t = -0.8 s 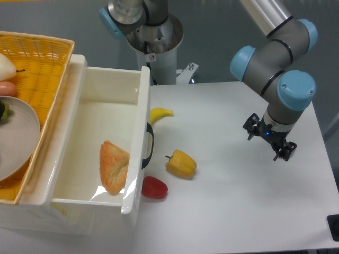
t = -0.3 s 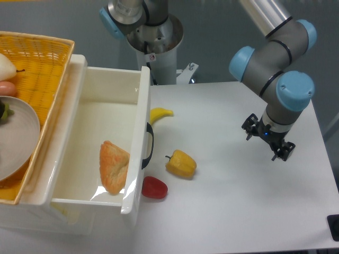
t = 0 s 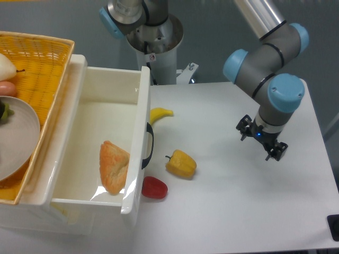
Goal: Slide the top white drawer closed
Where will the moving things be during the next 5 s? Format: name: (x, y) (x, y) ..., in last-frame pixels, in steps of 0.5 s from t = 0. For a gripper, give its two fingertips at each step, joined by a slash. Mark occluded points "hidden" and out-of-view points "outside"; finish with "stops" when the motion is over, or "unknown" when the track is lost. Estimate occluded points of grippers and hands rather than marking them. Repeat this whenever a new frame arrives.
top white drawer: (100, 144) (100, 144) (100, 144) (100, 144) (100, 144) (100, 144) (100, 144) (100, 144) (96, 143) (89, 143) (79, 142)
gripper: (267, 157)/(244, 139) (258, 156)/(233, 143) (243, 157)/(218, 147) (213, 153)/(208, 151) (192, 158)/(192, 158) (180, 154)/(180, 154) (167, 155)/(167, 155) (158, 151)/(158, 151) (151, 149)/(151, 149) (146, 148)/(146, 148) (138, 147)/(138, 147)

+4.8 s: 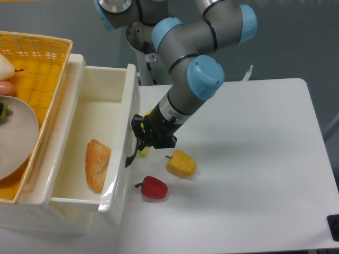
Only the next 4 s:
top white drawer: (83, 142) (70, 142) (57, 142) (45, 141) (38, 141) stops
gripper: (140, 148)/(140, 148) (129, 145)/(129, 145) (114, 145)/(114, 145) (103, 145)/(103, 145) (95, 148)/(95, 148) (95, 149)/(95, 149) (136, 161)/(125, 155) (207, 172)/(177, 162) (250, 165)/(223, 153)

